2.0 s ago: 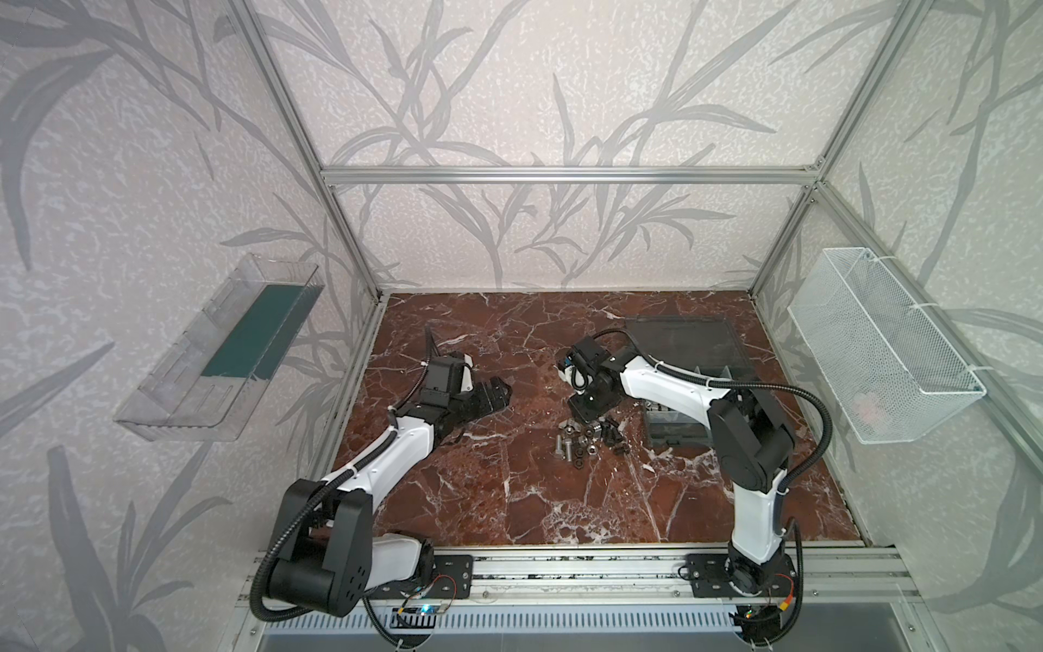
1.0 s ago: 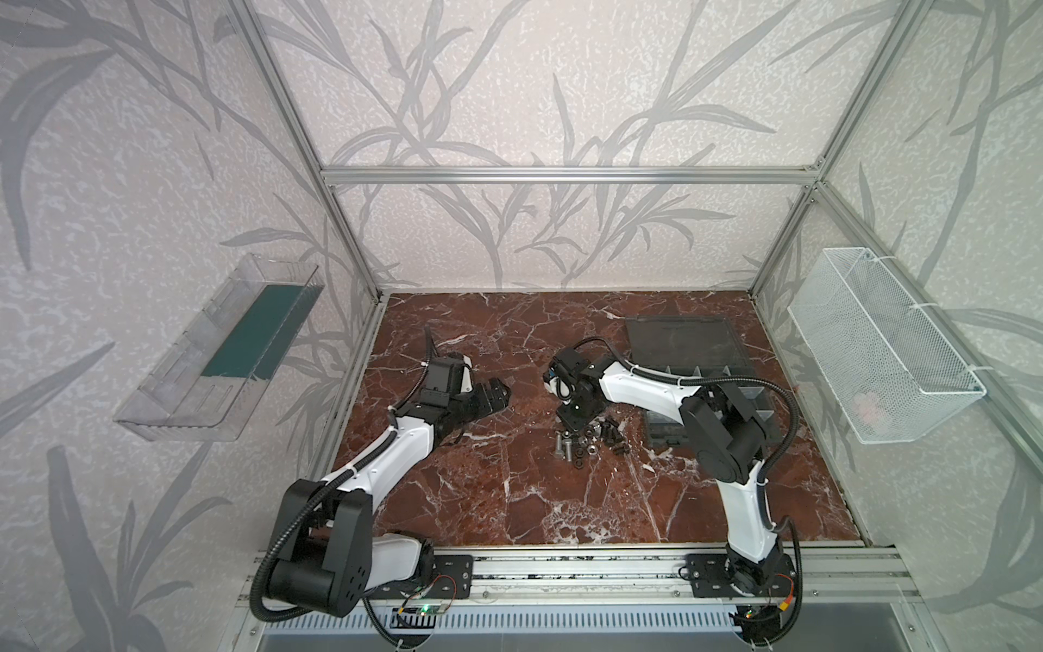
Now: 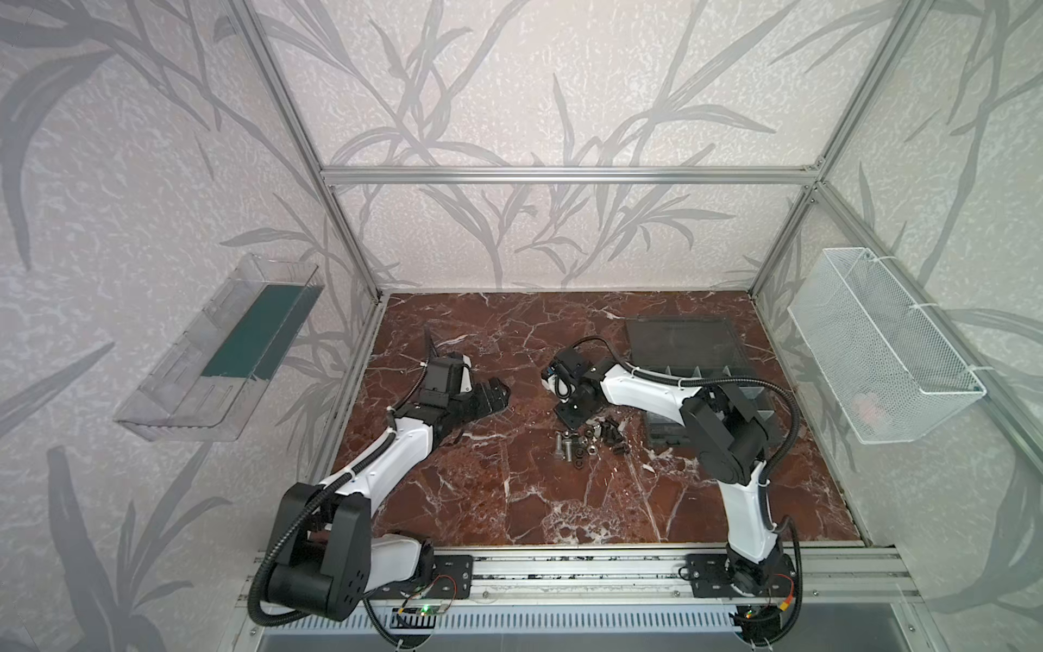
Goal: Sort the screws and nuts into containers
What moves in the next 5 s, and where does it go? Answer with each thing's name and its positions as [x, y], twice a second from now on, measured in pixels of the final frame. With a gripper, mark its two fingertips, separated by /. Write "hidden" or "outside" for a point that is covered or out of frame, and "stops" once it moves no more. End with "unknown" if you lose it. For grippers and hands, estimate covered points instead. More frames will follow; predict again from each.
right gripper: [567, 424]/[572, 429] [606, 394]/[611, 399] [655, 399]/[660, 403] [655, 402]/[660, 405] [654, 403]/[660, 407] [650, 397]/[658, 403] [639, 391]/[646, 399] [600, 413]/[608, 421] [573, 422]/[581, 430] [567, 432]/[577, 438] [566, 434]/[575, 440]

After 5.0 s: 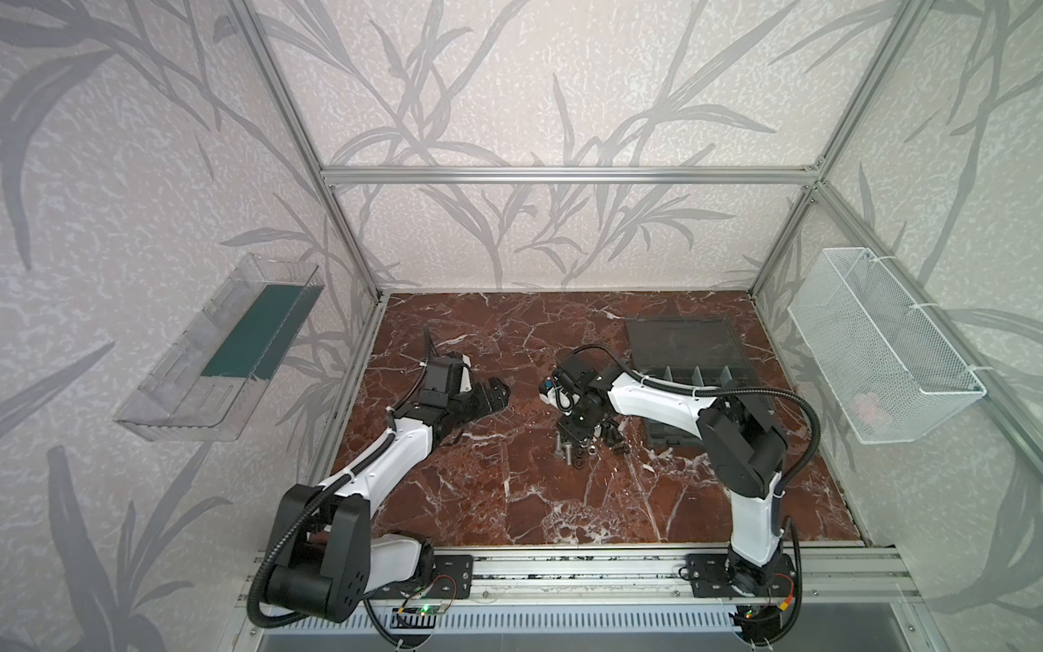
right gripper: [566, 434]/[575, 440] [569, 435]/[574, 440] [573, 429]/[578, 434] [603, 408]/[608, 413] [645, 393]/[649, 398] [651, 399]/[655, 402] [651, 401]/[658, 406] [621, 404]/[630, 412] [593, 421]/[602, 429] stops

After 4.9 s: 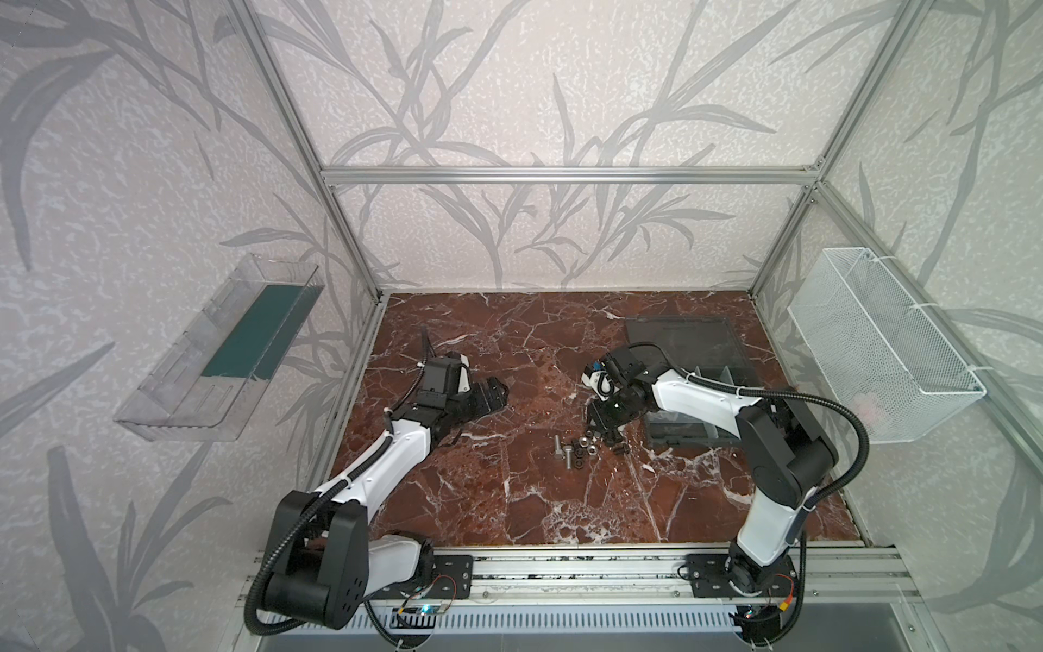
right gripper: [592, 425]/[600, 432] [593, 425]/[601, 432] [594, 427]/[600, 431] [595, 426]/[600, 430] [616, 401]/[621, 406] [664, 393]/[669, 398] [672, 401]/[677, 405] [666, 403]/[671, 406] [664, 403]/[669, 406] [653, 402]/[661, 407] [612, 412]/[620, 420]

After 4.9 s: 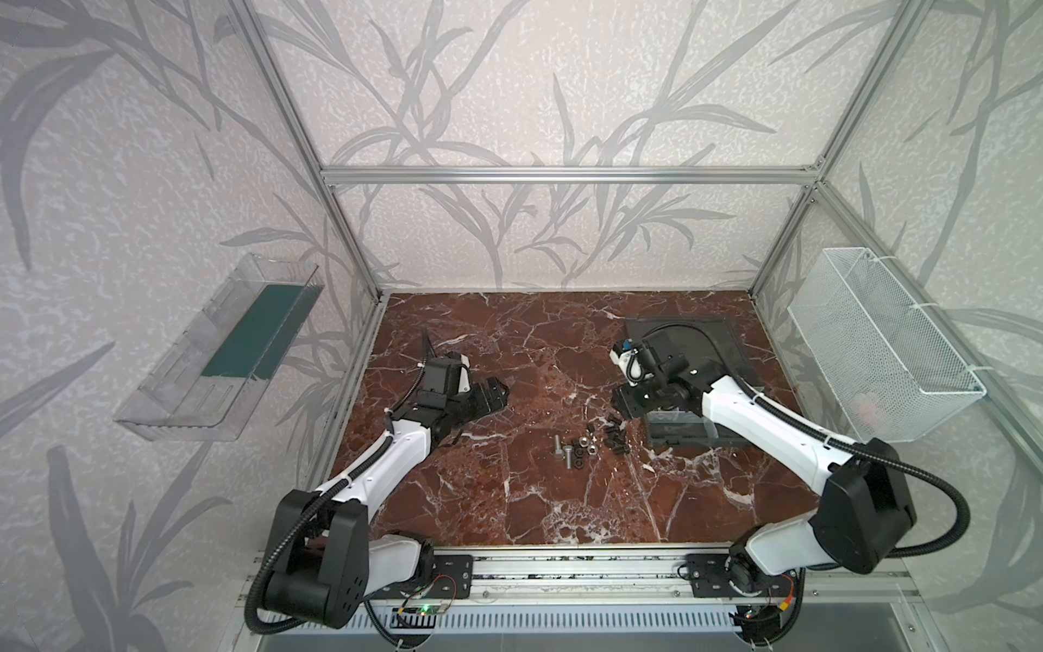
silver hex nut: [592, 448] hidden hidden hidden hidden hidden hidden hidden hidden [689, 404] hidden
right gripper: [616, 407]/[624, 416] [589, 442]/[597, 449] [585, 449]/[595, 456] [588, 450]/[593, 455] [588, 448]/[593, 453] [634, 413]/[639, 418] [683, 402]/[688, 405] [688, 401]/[692, 404] [685, 401]/[693, 406] [684, 393]/[693, 399] [645, 408]/[654, 416]

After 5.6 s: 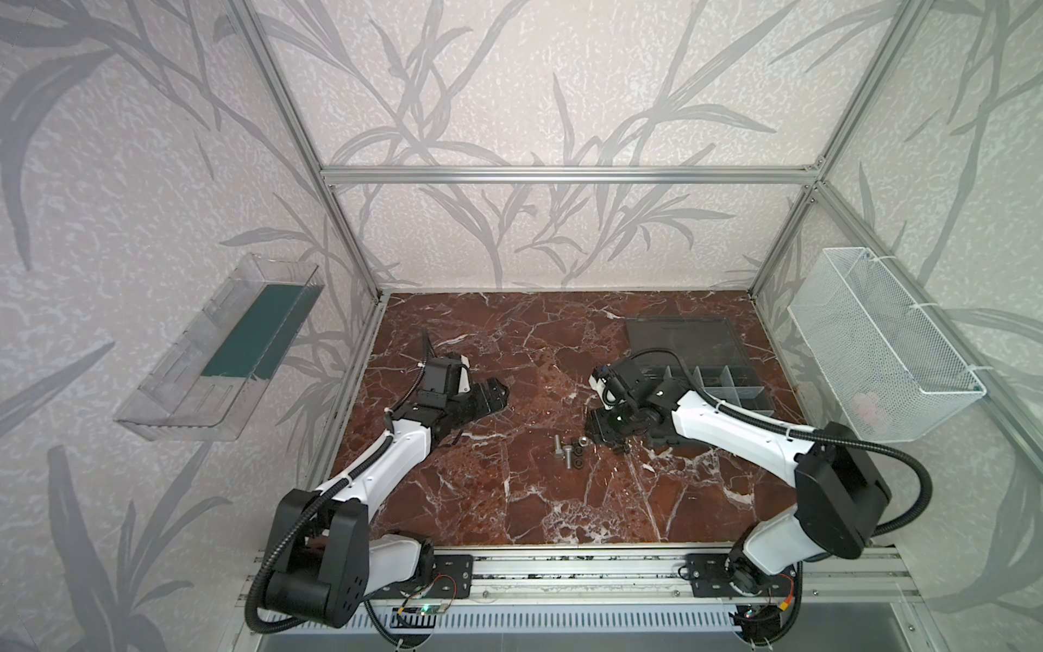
silver hex nut: [583, 440] [583, 440] hidden hidden hidden hidden hidden hidden hidden [693, 406] [693, 406]
right gripper: [588, 434]/[596, 442] [583, 439]/[591, 445] [580, 440]/[588, 446] [582, 439]/[587, 443] [607, 421]/[612, 425] [632, 403]/[637, 408] [658, 392]/[663, 397] [686, 396]/[691, 399] [691, 401]/[696, 404] [688, 397]/[696, 403] [670, 389]/[676, 397]

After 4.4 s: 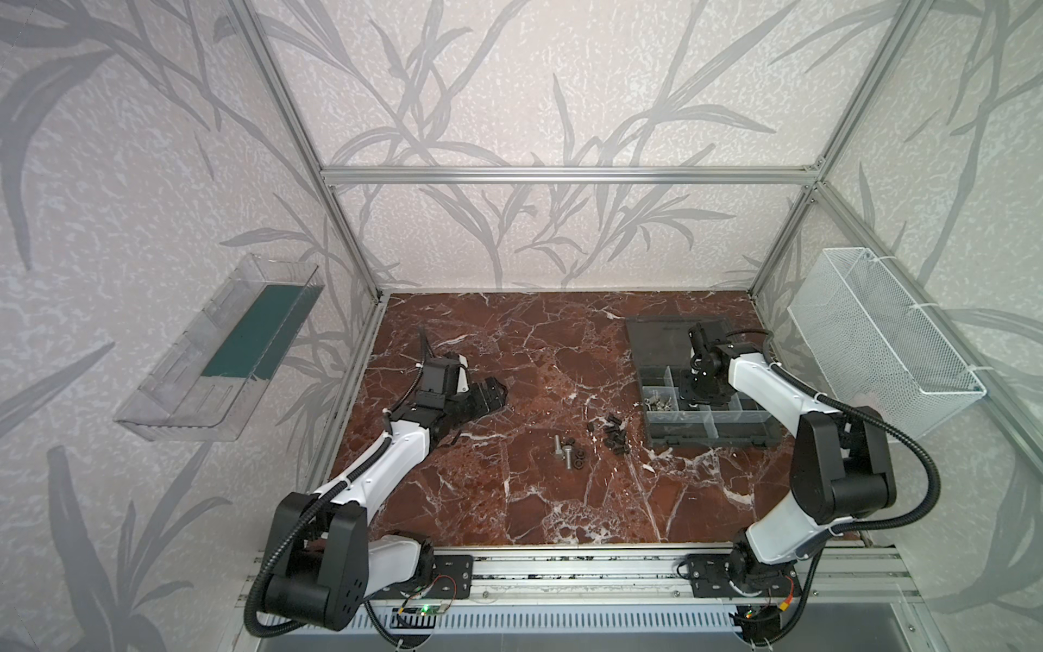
right gripper: [689, 399]/[697, 404] [680, 385]/[684, 393] [611, 419]/[619, 427] [589, 430]/[597, 437] [587, 430]/[594, 437] [587, 430]/[592, 435] [599, 423]/[604, 428] [662, 398]/[667, 403] [717, 404]/[722, 409] stops

